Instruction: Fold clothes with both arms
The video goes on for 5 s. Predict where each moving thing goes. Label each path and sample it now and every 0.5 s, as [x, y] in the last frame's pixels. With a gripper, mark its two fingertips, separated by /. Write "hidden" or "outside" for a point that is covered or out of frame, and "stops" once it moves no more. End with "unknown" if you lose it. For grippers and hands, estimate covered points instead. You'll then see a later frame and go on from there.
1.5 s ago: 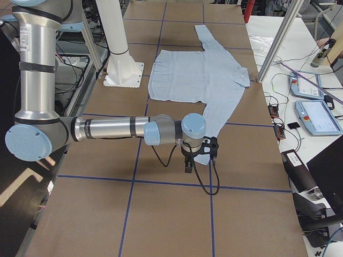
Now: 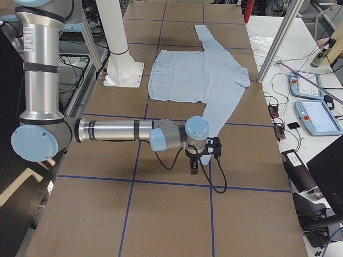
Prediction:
robot's right gripper: [195, 153]/[196, 171] [205, 150]/[208, 167] [208, 146]/[212, 161] [207, 150]/[211, 163] [208, 154]/[211, 168] [209, 156]/[212, 170] [206, 157]/[209, 171] [205, 160]/[207, 170] [206, 162]/[206, 162] [205, 148]/[205, 148] [208, 121]/[208, 121]

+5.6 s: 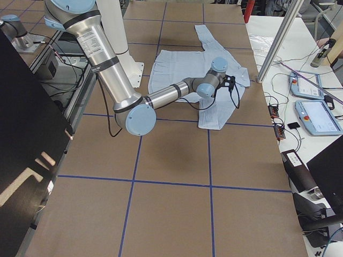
robot's left gripper: outside outside outside outside outside outside/[198, 1] [202, 5]/[201, 9] [199, 18]/[200, 20] [196, 22]/[198, 25] stops
robot's right gripper: [216, 87]/[216, 87] [221, 63]/[221, 63] [216, 51]/[216, 51] [215, 51]/[215, 51] [217, 46]/[215, 53] [215, 43]/[212, 53] [211, 54]/[207, 65] [210, 59]/[206, 70] stops

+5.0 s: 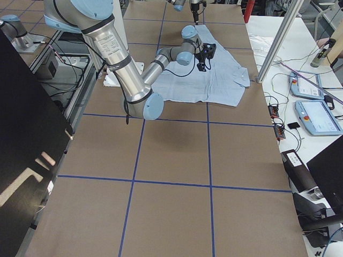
robot's left gripper: [195, 23]/[196, 26] [194, 25]/[195, 27] [194, 26]/[194, 27] [195, 26]/[195, 26] [201, 25]/[201, 25] [210, 34]/[210, 34] [214, 54]/[214, 54] [212, 67]/[212, 67] [208, 73]/[208, 73] [207, 73]/[209, 75] [199, 64]/[202, 66]
robot's right gripper: [209, 60]/[205, 71] [209, 61]/[205, 72] [209, 61]/[205, 72] [209, 61]/[205, 72] [208, 62]/[204, 73] [209, 69]/[205, 81] [211, 77]/[206, 89] [211, 83]/[208, 95] [212, 86]/[208, 98] [210, 86]/[206, 98] [190, 80]/[187, 91]

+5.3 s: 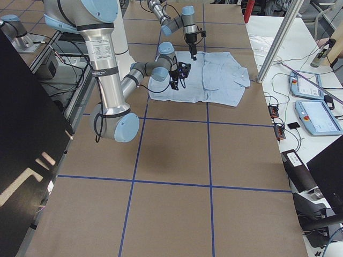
robot's left gripper: [192, 57]/[194, 59] [192, 52]/[192, 55] [192, 52]/[193, 54] [192, 51]/[193, 54] [192, 51]/[193, 54] [192, 51]/[193, 54] [192, 52]/[193, 54] [191, 50]/[193, 53] [181, 43]/[182, 46] [171, 46]/[172, 49] [164, 48]/[165, 52]
robot's right gripper: [177, 80]/[172, 90] [164, 88]/[158, 97] [160, 92]/[154, 101] [159, 94]/[153, 102] [158, 96]/[155, 100] [157, 96]/[154, 100] [155, 97]/[154, 99] [154, 96]/[154, 96] stops

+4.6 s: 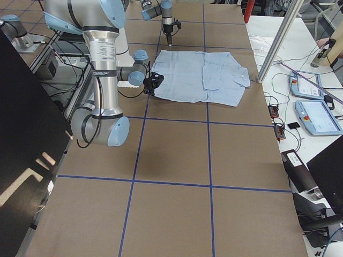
robot's left gripper: [169, 46]/[170, 49] [164, 49]/[165, 52] [163, 49]/[164, 52] [163, 50]/[163, 52] [161, 50]/[162, 52] [161, 51]/[162, 52] [161, 50]/[161, 50] [158, 46]/[158, 46] [153, 45]/[153, 45] [157, 44]/[157, 44] [175, 37]/[175, 37]
robot's right gripper: [153, 96]/[153, 96] [153, 96]/[153, 96] [153, 96]/[153, 96] [153, 96]/[153, 96] [154, 96]/[154, 96] [154, 96]/[154, 96] [154, 95]/[154, 95] [149, 94]/[149, 94] [144, 91]/[144, 92] [151, 87]/[151, 87] [167, 83]/[167, 83]

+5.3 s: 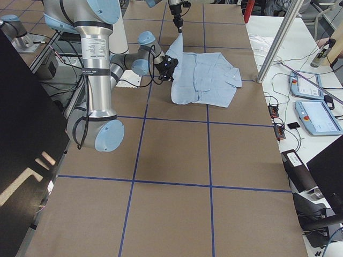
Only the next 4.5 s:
light blue shirt: [201, 77] [204, 77] [208, 78] [210, 78] stops
robot's left gripper: [183, 32]/[183, 32] [194, 35]/[194, 35] [206, 39]/[206, 39] [215, 42]/[215, 42] [220, 47]/[220, 47] [222, 49]/[222, 49] [221, 50]/[222, 50] [221, 45]/[223, 46] [221, 43]/[223, 43] [221, 43]/[223, 43]
robot's right gripper: [175, 81]/[175, 81] [187, 81]/[187, 82] [201, 83]/[201, 83] [213, 86]/[213, 86] [220, 93]/[220, 93] [223, 97]/[223, 97] [225, 99]/[224, 99] [226, 94]/[223, 98] [211, 95]/[206, 102] [198, 95]/[192, 102]

